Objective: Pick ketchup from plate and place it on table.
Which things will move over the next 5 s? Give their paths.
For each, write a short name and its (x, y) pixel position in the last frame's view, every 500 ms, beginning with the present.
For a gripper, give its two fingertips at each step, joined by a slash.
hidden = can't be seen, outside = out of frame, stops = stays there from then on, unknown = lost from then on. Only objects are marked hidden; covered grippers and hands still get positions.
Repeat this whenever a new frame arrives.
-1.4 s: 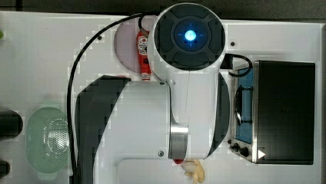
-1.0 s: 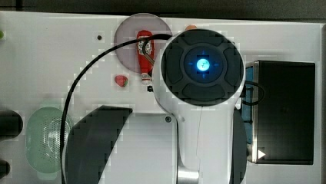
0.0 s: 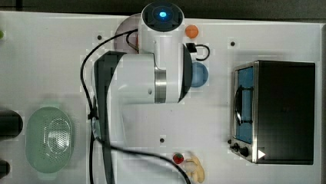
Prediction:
red ketchup bottle: (145, 55) hidden hidden hidden hidden hidden (145, 53) hidden (175, 75) (173, 109) (172, 115)
gripper: (167, 87)/(144, 74) (159, 73)/(136, 66) (155, 63)/(134, 59) (156, 62)/(136, 60) (153, 54)/(137, 53) (152, 52)/(137, 51) (154, 52)/(138, 50) (167, 42)/(148, 37) (187, 78)/(170, 72) (183, 112)/(168, 107) (180, 121)/(165, 115)

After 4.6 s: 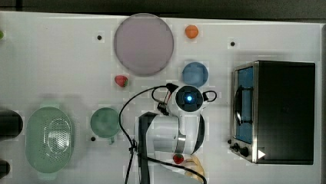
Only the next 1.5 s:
gripper: (182, 115)/(167, 110) (181, 120)/(164, 114) (186, 106)/(166, 97) (186, 93)/(164, 74)

